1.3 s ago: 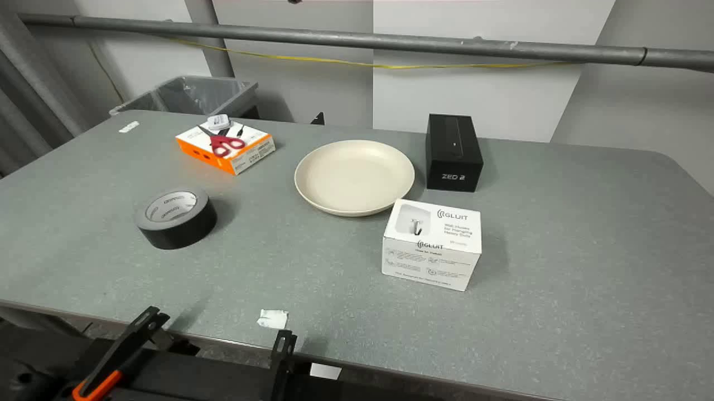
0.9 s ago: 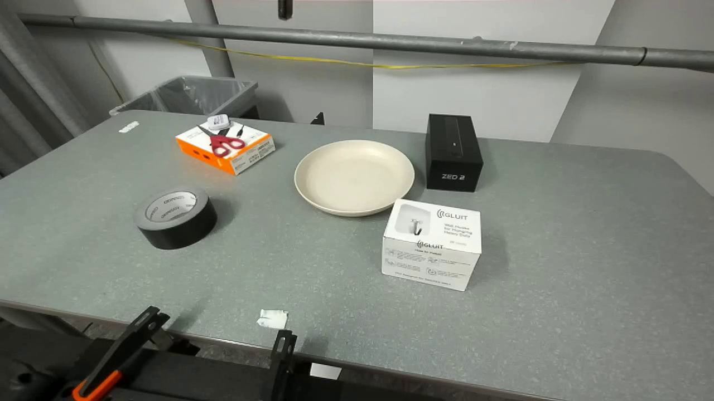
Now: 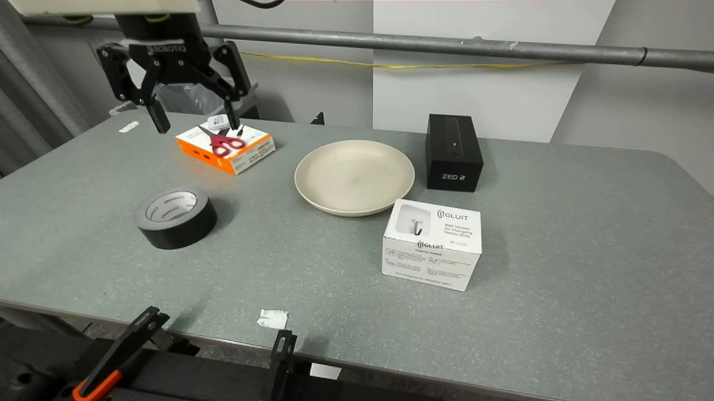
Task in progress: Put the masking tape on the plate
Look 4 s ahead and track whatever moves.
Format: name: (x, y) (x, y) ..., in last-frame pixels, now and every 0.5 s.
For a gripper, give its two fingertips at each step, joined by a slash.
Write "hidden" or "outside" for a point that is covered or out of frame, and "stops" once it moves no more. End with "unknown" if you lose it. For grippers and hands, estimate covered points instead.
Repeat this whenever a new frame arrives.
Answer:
black tape roll: (176, 218) (176, 218) (176, 218) (176, 215) (202, 187) (276, 154) (343, 163) (359, 170) (360, 174)
gripper: (164, 130)/(235, 128) (163, 160)/(229, 156) (164, 189)/(223, 184) (178, 205)/(212, 201) (219, 180)/(229, 180) (291, 148)/(301, 150) (359, 159)/(368, 162) (371, 169)/(384, 173) (366, 172)/(388, 182)

